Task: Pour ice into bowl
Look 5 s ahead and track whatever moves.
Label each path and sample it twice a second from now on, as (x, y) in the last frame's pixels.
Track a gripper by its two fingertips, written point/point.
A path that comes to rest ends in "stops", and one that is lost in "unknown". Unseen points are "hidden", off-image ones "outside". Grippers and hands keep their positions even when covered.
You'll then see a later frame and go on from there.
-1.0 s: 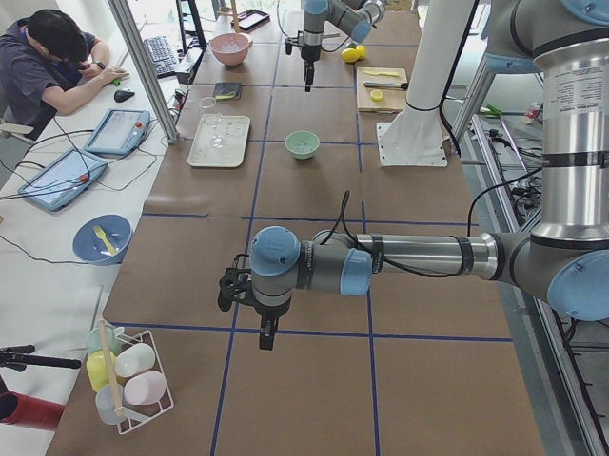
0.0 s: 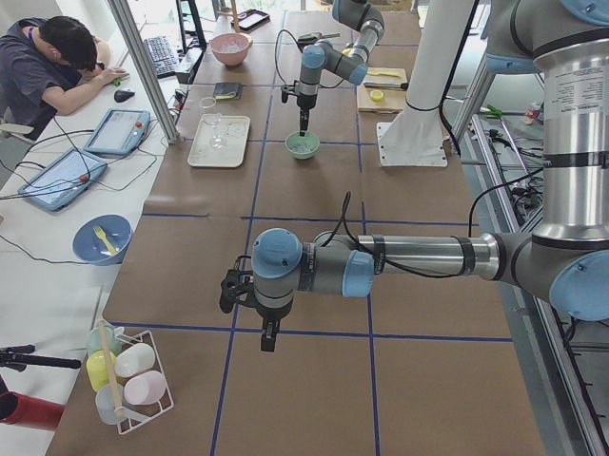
small green bowl: (302, 144) (302, 144) (302, 144) (298, 122) (292, 95) (294, 79) (299, 72) (305, 64) (308, 61) stops
robot's right gripper: (302, 136)/(302, 126) (302, 136)/(302, 131) (302, 134)/(302, 133) (296, 118)/(296, 118) (287, 86)/(287, 85) (293, 65)/(293, 65) (303, 51)/(303, 51) (306, 52)/(306, 52) (308, 55)/(308, 55) (307, 55)/(307, 54) (301, 40)/(300, 33)

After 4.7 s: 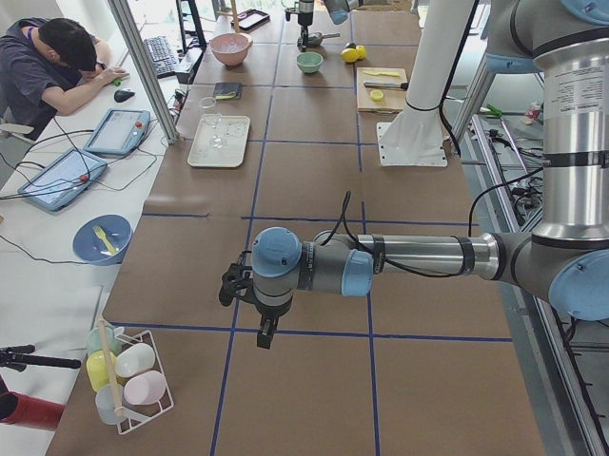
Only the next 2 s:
robot's right gripper: (305, 53)/(304, 49) (300, 30)/(299, 23) (303, 11)/(302, 3) (309, 10)/(309, 2) (312, 11)/(309, 3)

